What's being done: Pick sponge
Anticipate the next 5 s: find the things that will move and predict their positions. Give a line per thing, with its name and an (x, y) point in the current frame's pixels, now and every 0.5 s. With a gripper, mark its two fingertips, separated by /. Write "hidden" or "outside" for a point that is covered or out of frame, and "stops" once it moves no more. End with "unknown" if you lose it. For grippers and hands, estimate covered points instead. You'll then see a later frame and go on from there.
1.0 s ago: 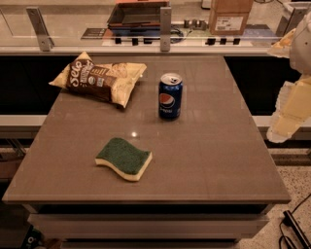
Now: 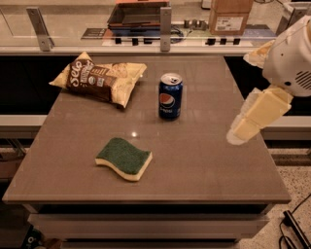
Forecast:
robot gripper: (231, 140)/(245, 57) (202, 152)/(224, 73) (176, 166)/(204, 92) (159, 173)/(189, 101) (142, 180)/(174, 110) (127, 186)/(161, 116) (117, 190)/(152, 119) (112, 190)/(143, 126) (110, 185)/(130, 139) (111, 176)/(127, 142) (113, 171)/(128, 140)

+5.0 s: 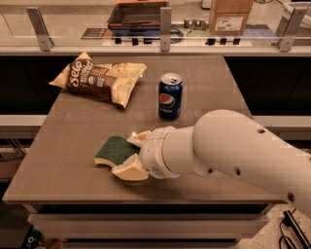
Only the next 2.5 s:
green and yellow sponge: (122, 155) (124, 150) (132, 132) (139, 114) (142, 102) (139, 92)
robot gripper: (113, 171)/(128, 140) (116, 165)/(130, 134) (124, 146)/(138, 116) (132, 130)/(145, 99) (136, 119)/(149, 87) (133, 111)/(146, 75)

